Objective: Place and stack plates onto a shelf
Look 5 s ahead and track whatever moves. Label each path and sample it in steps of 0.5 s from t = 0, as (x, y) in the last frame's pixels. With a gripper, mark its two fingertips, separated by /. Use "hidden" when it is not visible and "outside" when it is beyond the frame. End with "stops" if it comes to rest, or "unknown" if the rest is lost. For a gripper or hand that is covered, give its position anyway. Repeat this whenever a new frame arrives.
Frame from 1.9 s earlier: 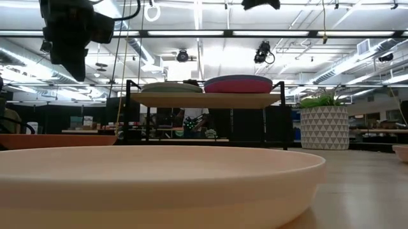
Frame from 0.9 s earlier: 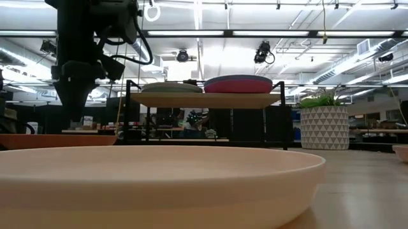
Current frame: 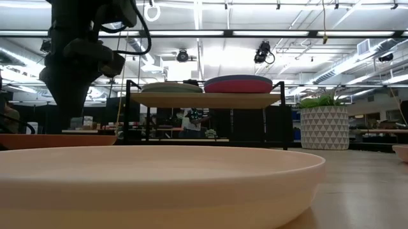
orange plate: (56, 144) (56, 144) (56, 144) (68, 132) (157, 54) (194, 41) (214, 49) (234, 56) (237, 72) (238, 78) (238, 80)
robot's left gripper: (68, 119)/(76, 117) (80, 127)/(84, 129) (76, 145)/(77, 149) (69, 140)/(69, 140) (147, 17)/(147, 17) outside (232, 17)/(232, 17) (229, 50)/(229, 50) (229, 62)/(229, 62) (208, 30)/(208, 25) (151, 7)/outside

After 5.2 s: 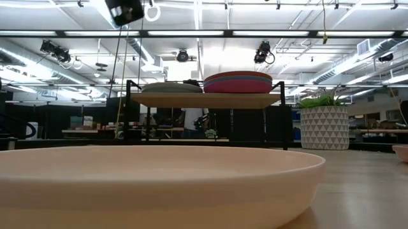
pale peach plate: (147, 187) (147, 187) (147, 187) (147, 187) (147, 187) (148, 185) (184, 81) (190, 44) (174, 59) (173, 74) (173, 82)
robot's left gripper: (137, 8)/outside (126, 71)/(127, 52) (123, 119)/(134, 110) (123, 128)/(136, 121) (120, 152)/(134, 145) (112, 166)/(113, 166) (154, 83)/(154, 83) (157, 67)/(157, 67) (148, 63)/(148, 63) (153, 79)/(153, 79) (152, 80)/(156, 78)
robot's right gripper: outside/(265, 0) outside outside outside outside outside outside outside outside outside outside

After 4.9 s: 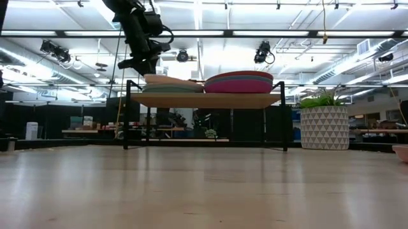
dark green plate: hidden hidden hidden hidden hidden hidden hidden hidden (133, 36) (213, 24) (239, 41)
robot's left gripper: (151, 83)/(154, 81) (159, 57)/(162, 55) (146, 30)/(145, 25) (93, 58)/(88, 51) outside outside outside outside (125, 68)/(125, 67) (205, 43)/(205, 43) (211, 61)/(211, 61)

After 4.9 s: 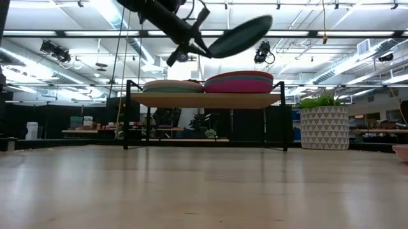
dark green plate: (240, 37) (235, 59) (238, 63) (240, 76) (240, 73) (240, 76) stops
robot's left gripper: (212, 55)/(212, 55) (205, 71)/(205, 71) (207, 75)/(207, 74) (207, 74)/(212, 69) (207, 75)/(212, 68) (198, 71)/(204, 65) (183, 33)/(188, 28) (180, 11)/(185, 5) outside outside outside
robot's right gripper: outside outside outside outside outside outside (259, 22)/(258, 25) (320, 58)/(315, 64) (383, 117)/(370, 121) (407, 148)/(391, 151) (397, 160)/(396, 160)

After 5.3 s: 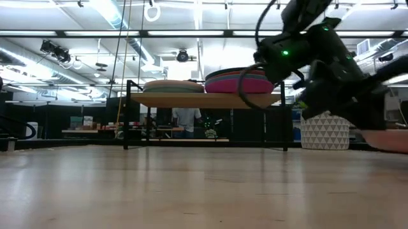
salmon pink plate: (403, 142) (322, 67) (252, 21) (234, 6) (239, 3) (241, 1) (242, 0) (238, 0) (216, 13) (177, 46) (173, 67)
robot's left gripper: outside outside outside outside outside outside outside outside outside (169, 40)/(168, 42) (168, 63)/(167, 65)
robot's right gripper: (384, 143)/(383, 143) (298, 93)/(298, 94) (250, 37)/(250, 37) (253, 29)/(253, 29) (253, 26)/(254, 27) (253, 22)/(253, 23) (251, 12)/(254, 19) (248, 1)/(252, 17) (256, 3)/(261, 18) outside/(260, 8) outside/(259, 6)

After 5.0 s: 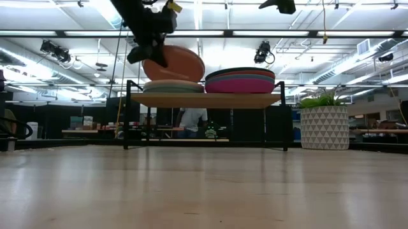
salmon pink plate: (173, 67) (171, 73) (173, 83) stops
robot's left gripper: (168, 63)/(167, 65) (167, 70)/(167, 73) (175, 65)/(175, 69) (181, 58)/(185, 53) (178, 19)/(179, 13) outside outside outside outside outside (122, 20)/(121, 11)
robot's right gripper: outside/(259, 6) outside/(259, 6) outside/(259, 6) outside/(259, 6) outside/(257, 12) (263, 49)/(257, 59) (254, 80)/(251, 83) (254, 83)/(251, 86) (252, 73)/(250, 77) (261, 24)/(263, 32) (291, 25)/(293, 36)

